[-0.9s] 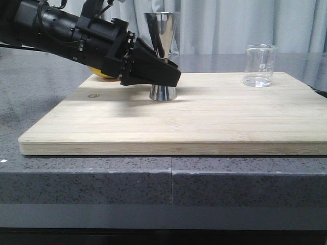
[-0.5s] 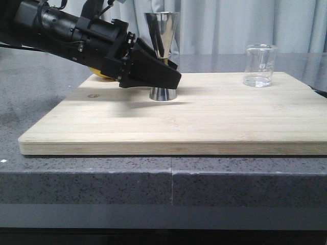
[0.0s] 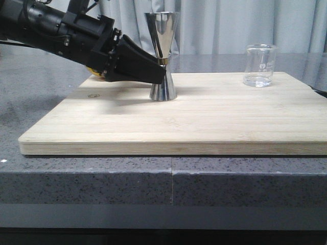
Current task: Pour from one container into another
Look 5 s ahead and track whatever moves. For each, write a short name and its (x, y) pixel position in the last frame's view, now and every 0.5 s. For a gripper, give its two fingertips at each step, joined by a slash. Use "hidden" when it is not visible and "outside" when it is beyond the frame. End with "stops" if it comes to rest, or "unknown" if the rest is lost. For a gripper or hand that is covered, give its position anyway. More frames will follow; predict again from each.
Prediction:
robot's left gripper: (162, 71)/(163, 77) (153, 55)/(152, 62) (93, 12)/(93, 16) outside stops

